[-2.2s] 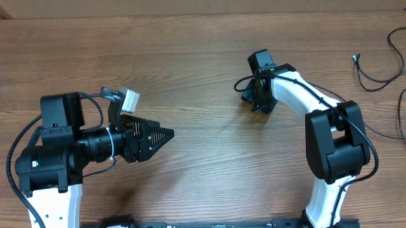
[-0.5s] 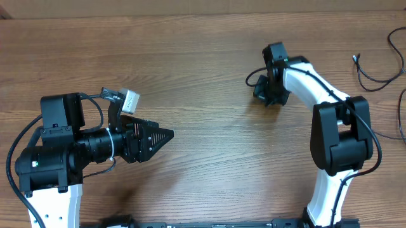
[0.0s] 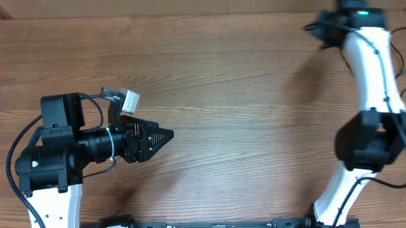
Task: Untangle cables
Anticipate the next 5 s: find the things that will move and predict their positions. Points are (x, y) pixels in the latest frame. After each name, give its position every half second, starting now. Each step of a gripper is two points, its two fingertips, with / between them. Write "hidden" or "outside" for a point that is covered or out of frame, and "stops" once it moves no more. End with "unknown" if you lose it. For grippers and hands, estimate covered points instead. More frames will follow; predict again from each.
thin black cable: (382, 101) (390, 103) stops
robot's left gripper: (159, 126)/(172, 133) (158, 120)/(171, 125) (164, 118)/(174, 124) (161, 107)/(172, 120) (112, 124)/(132, 134) (100, 171)/(123, 176) (110, 192)/(126, 194) (104, 172)/(128, 171) (80, 160)/(122, 155) stops
robot's right gripper: (333, 34)/(333, 34) outside outside outside (332, 20)/(368, 17) (325, 83)/(371, 76) (328, 137)/(373, 134) (333, 110)/(375, 117) (334, 90)/(373, 101) (332, 72)/(370, 83) (314, 82)/(348, 93)

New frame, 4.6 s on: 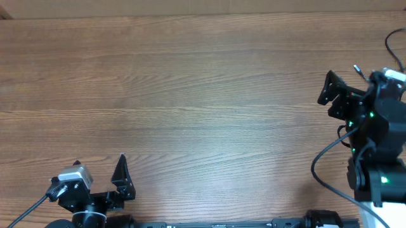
robot's left gripper: (81, 162)/(122, 156) (81, 161)/(122, 155) (81, 161)/(122, 155) (85, 167)/(125, 161) (85, 173)/(124, 166) (43, 145)/(91, 134) (70, 128)/(111, 122) (72, 129)/(112, 123) (95, 131)/(130, 125) (97, 137)/(131, 131) (97, 137)/(131, 131)
robot's right gripper: (328, 75)/(365, 86) (311, 84)/(344, 95) (300, 96)/(331, 105) stops

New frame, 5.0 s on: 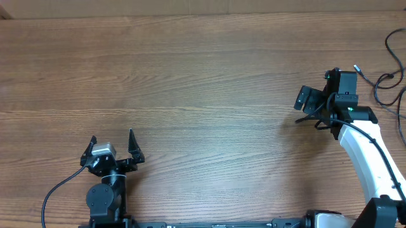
robot's right gripper: (300, 96)/(330, 106) (300, 97)/(330, 106) (300, 97)/(330, 106) (314, 73)/(349, 78) (318, 100)/(353, 103) (317, 118)/(348, 122) (326, 117)/(355, 122) (318, 118)/(346, 122) (312, 121)/(339, 128) (300, 125)/(330, 128) (297, 127)/(331, 127)

